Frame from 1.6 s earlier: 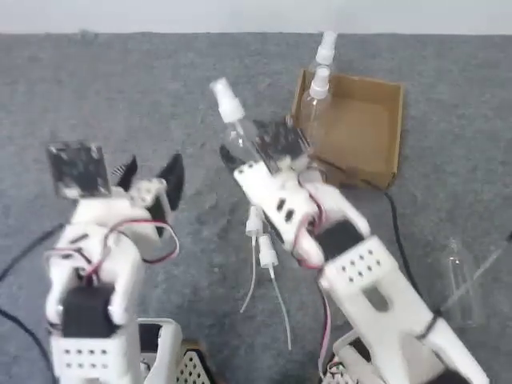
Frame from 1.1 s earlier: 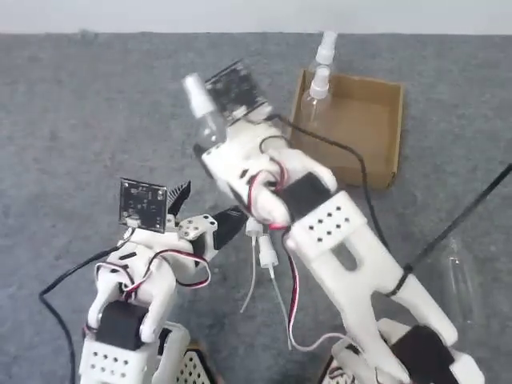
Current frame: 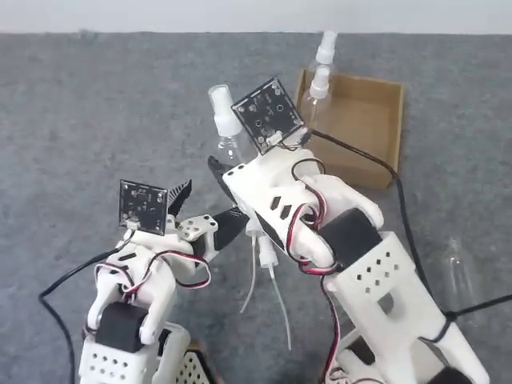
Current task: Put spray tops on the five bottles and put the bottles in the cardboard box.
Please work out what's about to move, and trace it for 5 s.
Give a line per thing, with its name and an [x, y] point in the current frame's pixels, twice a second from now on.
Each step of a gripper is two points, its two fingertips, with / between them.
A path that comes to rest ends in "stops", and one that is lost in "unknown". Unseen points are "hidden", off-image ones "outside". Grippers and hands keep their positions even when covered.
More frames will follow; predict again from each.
clear bottle with white spray top: [233, 144] [332, 97] [388, 69] [379, 71] [377, 74] [380, 75] [380, 75] [378, 75] [380, 77] [383, 81] hidden
right gripper: [209, 157]/[248, 135] [310, 101]/[347, 93] [368, 67]/[403, 68] [363, 66]/[396, 68] [359, 70]/[392, 72] [363, 69]/[395, 71] [362, 69]/[397, 71] [361, 69]/[398, 71] [361, 69]/[400, 72] [362, 69]/[405, 74] [367, 52]/[414, 58]

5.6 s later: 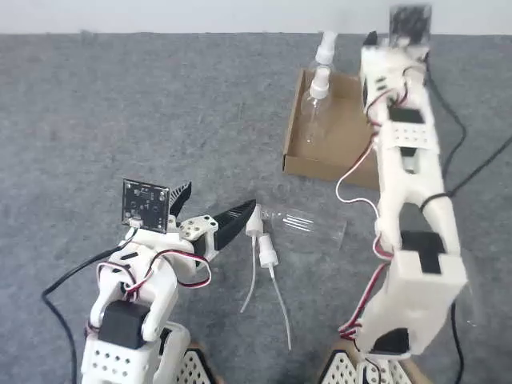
white spray top with tube: [253, 245] [253, 245] [253, 245] [253, 245] [252, 245] [246, 245] [238, 244] [233, 242] [236, 239] [234, 241] [211, 244]
left gripper: [191, 182]/[256, 200] [191, 182]/[256, 200] [192, 181]/[256, 199] [196, 185]/[257, 199] [202, 201]/[257, 212] [218, 204]/[259, 215] [224, 206]/[251, 214] [214, 201]/[232, 205] [200, 190]/[222, 193] [206, 207]/[232, 210] [210, 209]/[228, 213]
right gripper: [374, 31]/[425, 39] [409, 94]/[456, 105] [432, 184]/[477, 198] [436, 257]/[481, 273] [440, 278]/[484, 292] [438, 279]/[483, 293] [437, 280]/[482, 294] [434, 279]/[479, 292] [426, 277]/[473, 289] stops

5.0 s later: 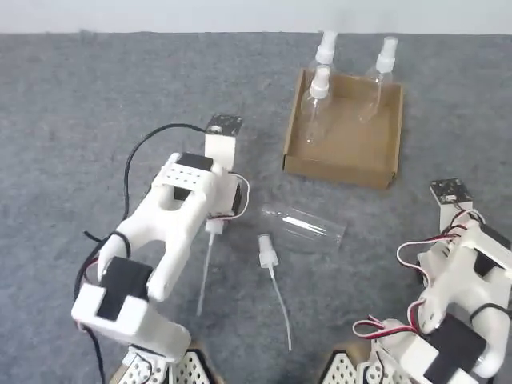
clear plastic bottle: [462, 284] [462, 284] [462, 284] [462, 284] [462, 284] [460, 282] [463, 268] [367, 250] [271, 232] [236, 225] [242, 224]
white spray top with tube: [211, 244] [205, 239] [199, 235] [193, 230] [194, 250] [194, 250] [193, 247] [168, 194] [144, 141] [155, 131] [189, 149]
left gripper: [210, 209]/[228, 213] [206, 206]/[223, 210] [201, 203]/[219, 208] [197, 200]/[214, 206] [198, 218]/[216, 225] [197, 218]/[215, 225] [195, 216]/[214, 222] [158, 160]/[180, 160] [120, 103]/[146, 99] [128, 93]/[155, 88] [167, 113]/[192, 111]
right gripper: [422, 276]/[470, 287] [422, 276]/[470, 287] [422, 276]/[470, 287] [422, 276]/[470, 287] [424, 248]/[471, 259] [421, 265]/[472, 274] [427, 248]/[468, 252] [329, 239]/[365, 230] [231, 229]/[262, 208] [196, 224]/[225, 197] [202, 222]/[231, 194]

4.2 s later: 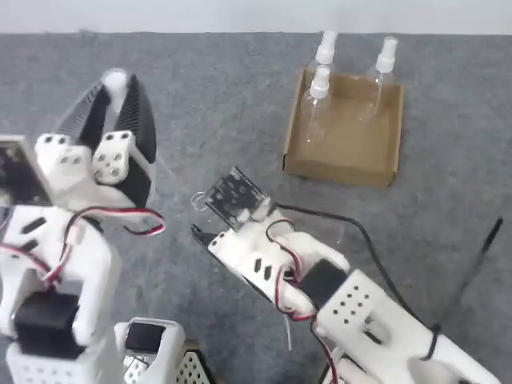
clear plastic bottle: [233, 225] [239, 224] [245, 224] [248, 224] [248, 224] [248, 224] [249, 224] [255, 210] [248, 160] [247, 154] [329, 125]
white spray top with tube: [134, 120] [168, 138] [202, 157] [216, 181] [216, 194] [215, 193] [217, 193] [228, 180] [230, 128] [237, 128] [327, 102]
left gripper: [105, 81]/[133, 74] [144, 101]/[170, 97] [183, 121]/[207, 120] [184, 125]/[213, 126] [187, 131]/[213, 134] [178, 133]/[198, 135] [159, 128]/[178, 128] [160, 140]/[186, 143] [168, 167]/[218, 179] [189, 178]/[247, 202] [191, 178]/[250, 200]
right gripper: [192, 226]/[221, 199] [198, 223]/[227, 196] [204, 221]/[234, 193] [206, 219]/[236, 191] [206, 219]/[236, 190] [206, 219]/[236, 190] [207, 218]/[238, 191] [213, 202]/[246, 177] [213, 153]/[250, 134] [213, 151]/[256, 133] [297, 123]/[345, 110]

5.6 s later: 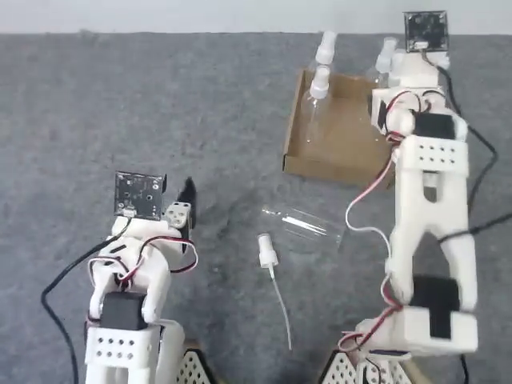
clear plastic bottle: [392, 108] [382, 112] [374, 117] stops
white spray top with tube: [399, 75] [390, 82] [383, 89] [383, 89] hidden hidden hidden hidden [378, 93] stops
left gripper: [166, 174]/[190, 176] [167, 174]/[178, 175] [167, 175]/[178, 176] stops
right gripper: [374, 108]/[410, 110] [366, 109]/[400, 110] [360, 110]/[394, 113] [359, 110]/[395, 113] [358, 111]/[398, 113] [357, 112]/[400, 114] [350, 126]/[393, 125] [313, 196]/[346, 177] [291, 241]/[318, 210] [290, 246]/[317, 214] [290, 248]/[316, 215]

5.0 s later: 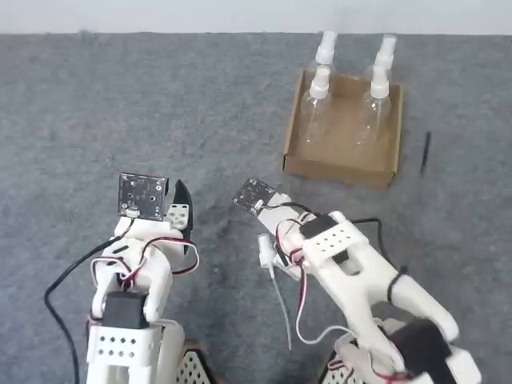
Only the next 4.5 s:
clear plastic bottle: hidden hidden [299, 237] [377, 214] [468, 224] [463, 220] stops
white spray top with tube: [274, 276] [274, 275] [274, 275] [274, 275] [274, 275] [274, 275] [274, 275] [263, 278] [240, 283] [200, 236]
left gripper: [168, 178]/[179, 179] [168, 178]/[179, 179] [169, 180]/[180, 182] [169, 180]/[180, 182] [190, 192]/[199, 193] [221, 188]/[240, 192] [242, 202]/[269, 208] [248, 235]/[272, 241] [248, 248]/[266, 255] [208, 202]/[226, 209]
right gripper: [290, 248]/[316, 215] [288, 246]/[306, 217] [292, 251]/[309, 223] [362, 229]/[391, 210] [454, 235]/[487, 238] [446, 232]/[480, 235] [441, 229]/[476, 233] stops

